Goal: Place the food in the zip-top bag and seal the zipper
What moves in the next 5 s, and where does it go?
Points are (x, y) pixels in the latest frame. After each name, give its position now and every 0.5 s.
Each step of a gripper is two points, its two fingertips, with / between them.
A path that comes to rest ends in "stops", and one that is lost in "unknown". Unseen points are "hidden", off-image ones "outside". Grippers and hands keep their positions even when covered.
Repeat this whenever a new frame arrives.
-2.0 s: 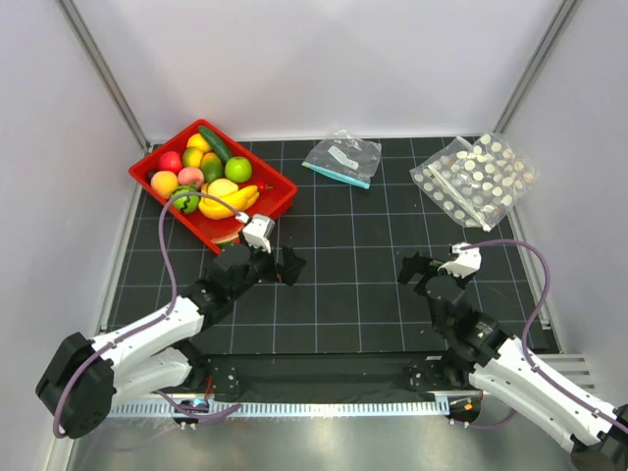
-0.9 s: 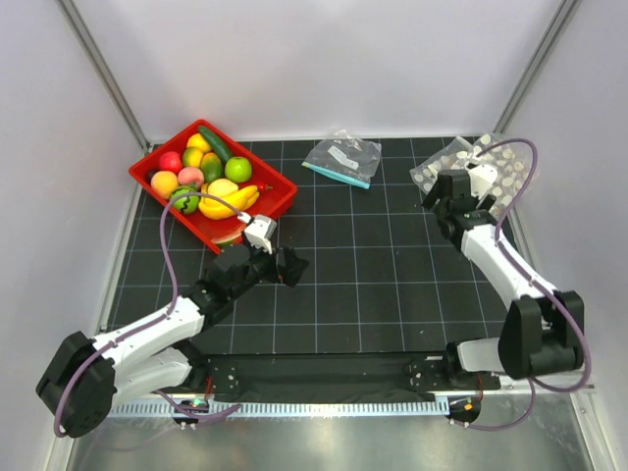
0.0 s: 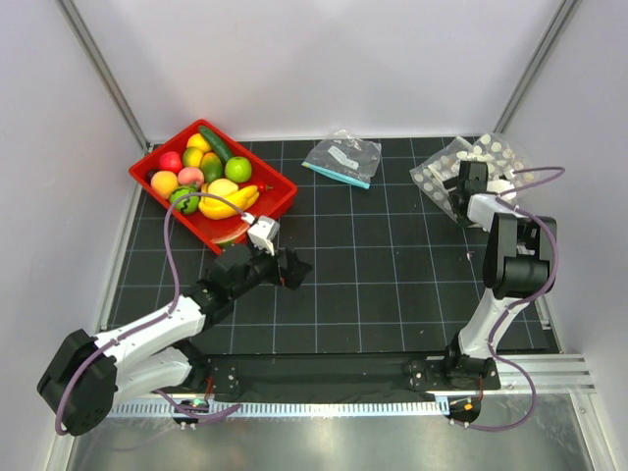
polka-dot zip-top bag: (461, 183) (462, 183) (463, 179) (443, 182) (382, 201) (377, 232) (380, 245) (380, 245) (380, 245) (380, 245) (383, 251)
robot's left gripper: (284, 252)/(311, 264) (285, 253)/(311, 265) (285, 253)/(312, 265) (285, 253)/(311, 265) (279, 248)/(306, 259) (251, 241)/(282, 245) (256, 249)/(287, 254) stops
robot's right gripper: (452, 190)/(463, 217) (464, 204)/(464, 204) (476, 197)/(476, 197) (469, 174)/(469, 174) (408, 189)/(408, 189) (409, 232)/(411, 233) (422, 234)/(444, 249) (367, 226)/(395, 231) (365, 200)/(392, 212) (360, 204)/(384, 216) (370, 212)/(375, 215)

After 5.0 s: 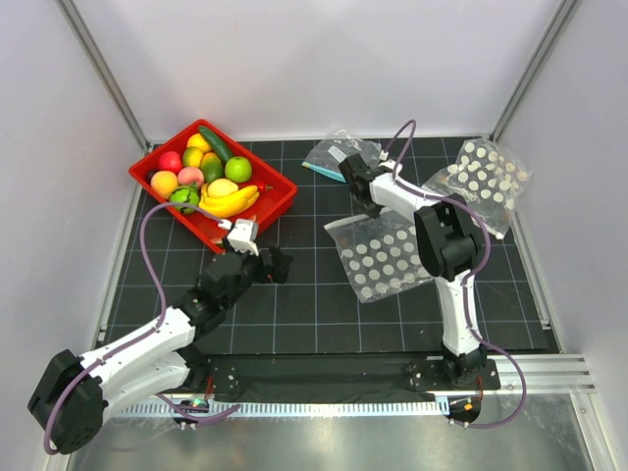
polka-dot zip-top bag: (383, 251) (390, 250) (384, 253) (367, 255) (351, 256) (342, 256) (341, 257) (339, 257) (341, 254) (352, 244) (354, 241)
robot's left gripper: (260, 249)/(291, 255) (264, 249)/(294, 256) (280, 255)/(308, 264) (299, 250)/(322, 260) (309, 252)/(320, 257) (311, 257)/(311, 257) (311, 256)/(311, 256) (311, 255)/(311, 255) (311, 256)/(311, 256) (314, 258)/(314, 258) (319, 246)/(320, 247)
robot's right gripper: (370, 212)/(375, 215) (369, 221)/(369, 221) (351, 235)/(351, 235) (339, 245)/(339, 245) (325, 256)/(325, 256) (333, 257)/(337, 255) (319, 275)/(334, 265) (320, 271)/(334, 262) (331, 260)/(334, 258) (363, 226)/(364, 226) (380, 217)/(380, 217)

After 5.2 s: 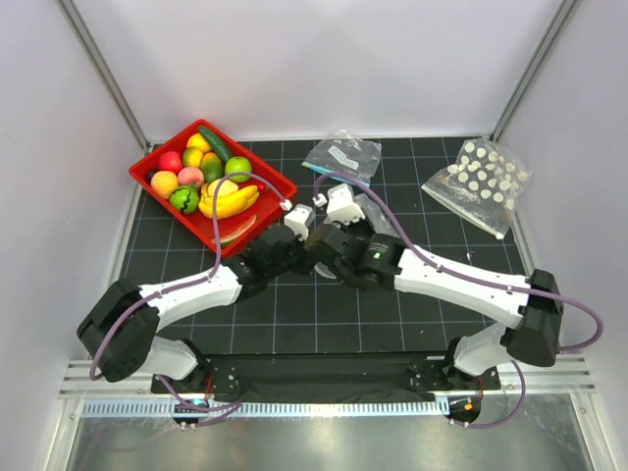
polka-dot zip-top bag: (355, 240) (345, 244) (342, 245) (338, 238) (333, 245) (333, 252) (343, 255) (342, 267) (346, 270) (358, 268) (366, 264)
robot's left gripper: (318, 256)/(320, 256) (300, 256)/(323, 264) (288, 253)/(307, 257) (300, 255)/(310, 257) (306, 261)/(310, 262) (309, 262)/(309, 262) (306, 261)/(318, 265) (303, 255)/(327, 267) (299, 254)/(322, 265) (258, 240)/(287, 245) (242, 237)/(274, 231)
robot's right gripper: (370, 225)/(371, 225) (346, 241)/(346, 241) (366, 239)/(366, 239) (369, 235)/(370, 235) (345, 246)/(346, 245) (340, 249)/(352, 244) (358, 246)/(358, 245) (374, 242)/(374, 242) (358, 248)/(358, 248) (388, 235)/(388, 235) (382, 229)/(382, 229)

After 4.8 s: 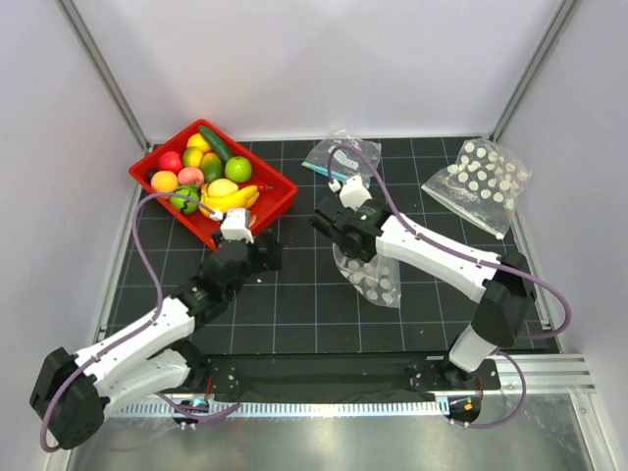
polka-dot zip-top bag: (368, 266) (360, 261) (356, 258) (357, 263) (356, 265) (358, 265) (355, 266) (353, 267) (348, 267) (339, 264) (342, 262)
yellow banana bunch: (227, 202) (227, 202) (227, 202) (227, 202) (229, 204) (236, 199) (260, 213) (274, 231) (294, 233) (318, 243) (324, 239)
pale yellow lemon: (223, 190) (223, 190) (223, 190) (224, 190) (232, 193) stops
robot's left gripper: (247, 244)/(279, 243) (229, 236)/(255, 217) (218, 223)/(232, 193) (208, 223)/(217, 194) (215, 214)/(218, 205) (217, 205)/(222, 193) (243, 216)/(248, 206) (255, 229)/(262, 222) (276, 226)/(286, 223) (301, 234)/(312, 235) (303, 232)/(315, 235)
robot's right gripper: (388, 231)/(388, 231) (379, 229)/(379, 229) (377, 227)/(377, 227) (378, 232)/(378, 232) (382, 235)/(382, 235) (382, 236)/(382, 235) (378, 238)/(378, 238) (370, 243)/(370, 243) (362, 245)/(362, 245) (355, 242)/(356, 242) (361, 236)/(361, 236)

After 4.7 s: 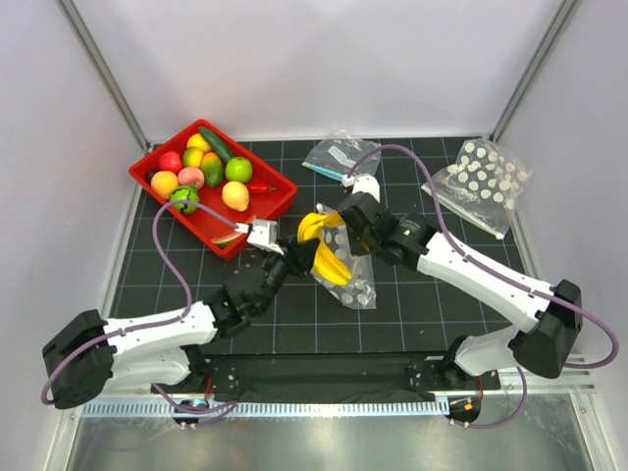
polka-dot zip-top bag: (344, 261) (341, 263) (340, 264) (348, 264) (358, 268) (368, 271) (374, 274) (379, 274) (379, 270) (379, 266) (375, 269)
yellow banana bunch: (323, 246) (324, 235) (326, 227) (330, 229) (331, 235) (333, 241) (337, 248) (350, 255) (361, 262) (373, 269) (380, 278)
robot's left gripper: (305, 235)/(317, 237) (303, 232)/(316, 235) (307, 216)/(321, 218) (310, 217)/(324, 221) (319, 223)/(332, 228) (314, 225)/(328, 230) (319, 232)/(332, 239) (334, 241)/(346, 250) (354, 246)/(366, 256) (341, 237)/(372, 257) (324, 227)/(358, 241)
robot's right gripper: (357, 240)/(357, 240) (359, 236)/(359, 236) (348, 244)/(348, 244) (356, 235)/(356, 235) (354, 234)/(355, 234) (358, 235)/(358, 235) (365, 233)/(366, 233) (375, 233)/(375, 233) (376, 232)/(376, 232) (385, 236)/(385, 236) (386, 237)/(387, 237)

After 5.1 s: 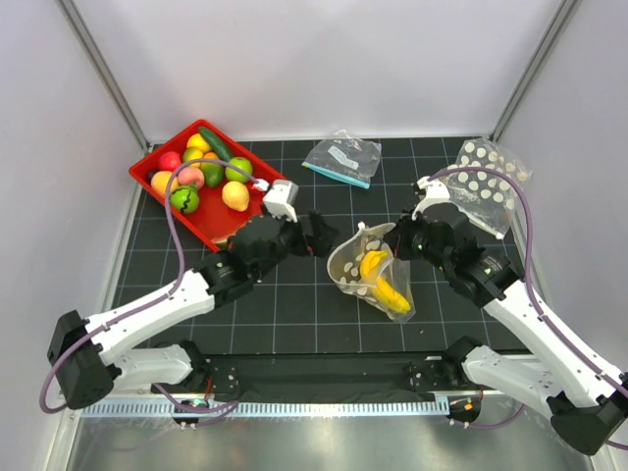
polka-dot zip-top bag: (373, 271) (374, 271) (370, 266) (361, 252) (364, 267) (366, 267) (367, 268) (366, 268) (369, 269) stops
yellow banana bunch: (382, 281) (383, 280) (377, 281) (361, 263) (372, 280) (373, 282) (378, 283) stops
robot's left gripper: (306, 224)/(338, 230) (322, 250)/(340, 252) (342, 253)/(342, 253) (336, 229)/(336, 229) (327, 243)/(349, 247) (265, 210)/(298, 206) (239, 196)/(272, 187) (226, 181)/(259, 174) (219, 201)/(249, 193) (229, 207)/(252, 199) (229, 205)/(249, 195)

